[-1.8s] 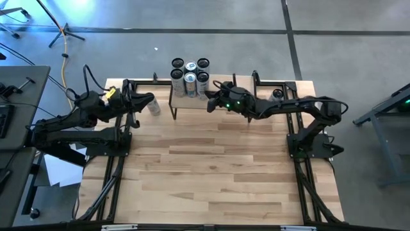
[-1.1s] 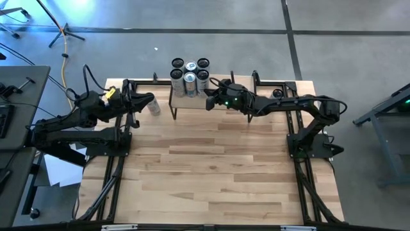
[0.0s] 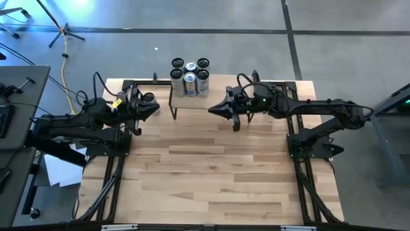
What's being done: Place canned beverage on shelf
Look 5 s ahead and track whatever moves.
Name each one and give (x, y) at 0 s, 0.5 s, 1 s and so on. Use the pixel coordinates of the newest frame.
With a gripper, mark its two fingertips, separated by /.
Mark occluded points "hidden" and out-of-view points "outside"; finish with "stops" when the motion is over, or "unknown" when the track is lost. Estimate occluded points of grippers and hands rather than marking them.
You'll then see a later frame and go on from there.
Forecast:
robot's right gripper: (209, 110)/(209, 110) (208, 110)/(208, 110) (208, 110)/(208, 110) (208, 110)/(208, 110) (208, 107)/(208, 107) (208, 105)/(208, 105) (220, 88)/(224, 82) (248, 70)/(262, 67) (271, 66)/(286, 69) (272, 78)/(287, 79) (271, 91)/(285, 92)

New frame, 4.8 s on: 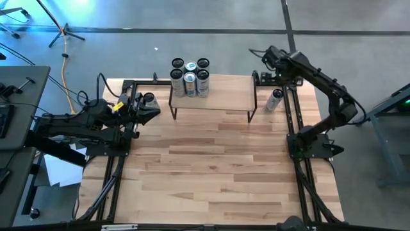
silver beverage can with black lid: (274, 101) (274, 101) (274, 101) (274, 102) (267, 88) (259, 73) (243, 85) (226, 96) (230, 95) stops
robot's left gripper: (160, 111)/(160, 111) (161, 111)/(161, 111) (161, 111)/(161, 111) (161, 111)/(161, 111) (161, 111)/(161, 111) (161, 107)/(161, 107) (164, 108)/(164, 108) (165, 109)/(165, 109) (175, 112)/(175, 112) (203, 111)/(203, 111) (220, 112)/(220, 112)
robot's right gripper: (271, 84)/(285, 85) (267, 92)/(281, 94) (269, 94)/(282, 96) (270, 98)/(280, 98) (267, 82)/(278, 79) (261, 70)/(271, 67) (241, 78)/(250, 73) (226, 92)/(233, 86) (229, 92)/(237, 85) (233, 91)/(241, 86) (232, 92)/(241, 86)

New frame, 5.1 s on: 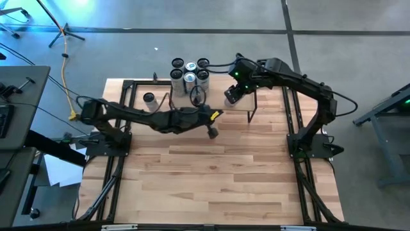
robot's left gripper: (222, 111)/(222, 111) (230, 109)/(230, 109) (230, 104)/(230, 104) (230, 102)/(230, 102) (230, 101)/(230, 101) (230, 101)/(230, 101) (230, 101)/(230, 101) (230, 101)/(230, 101) (229, 99)/(229, 99) stops

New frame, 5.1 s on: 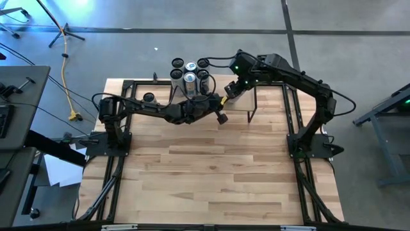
robot's left gripper: (228, 97)/(228, 97) (227, 97)/(227, 97) (228, 102)/(228, 102) (228, 100)/(228, 100) (219, 98)/(219, 98) (208, 98)/(208, 98) (196, 100)/(196, 100) (179, 103)/(179, 103) (165, 102)/(165, 102) (160, 104)/(160, 104) (160, 104)/(160, 104)
robot's right gripper: (232, 91)/(241, 85) (232, 90)/(242, 84) (231, 90)/(242, 83) (233, 88)/(244, 82) (233, 86)/(243, 79) (234, 86)/(244, 78) (238, 85)/(247, 77) (239, 83)/(247, 76) (237, 86)/(245, 77) (237, 89)/(245, 81) (234, 86)/(242, 78)

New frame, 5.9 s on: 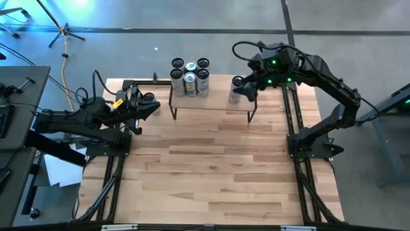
silver beverage can with black lid: (236, 90) (236, 90) (236, 90) (236, 90) (236, 90) (236, 90) (236, 90) (236, 90) (237, 89) (234, 85) (231, 82)
robot's right gripper: (234, 90)/(241, 82) (250, 110)/(257, 99) (256, 120)/(262, 110) (242, 117)/(249, 108) (235, 106)/(245, 99) (233, 103)/(244, 97) (231, 98)/(243, 94) (231, 94)/(243, 91) (231, 92)/(243, 89) (233, 90)/(242, 88) (227, 86)/(234, 81)

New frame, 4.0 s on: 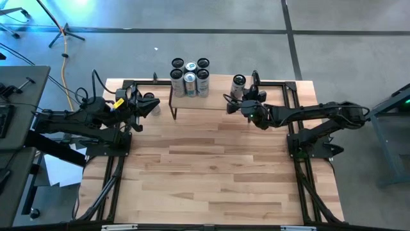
silver beverage can with black lid: (237, 89) (234, 85) (231, 82) (226, 80) (221, 77) (220, 75) stops
robot's right gripper: (231, 92)/(243, 89) (233, 90)/(242, 88) (227, 86)/(234, 81) (222, 83)/(229, 78) (218, 82)/(224, 76) (217, 79)/(224, 74) stops

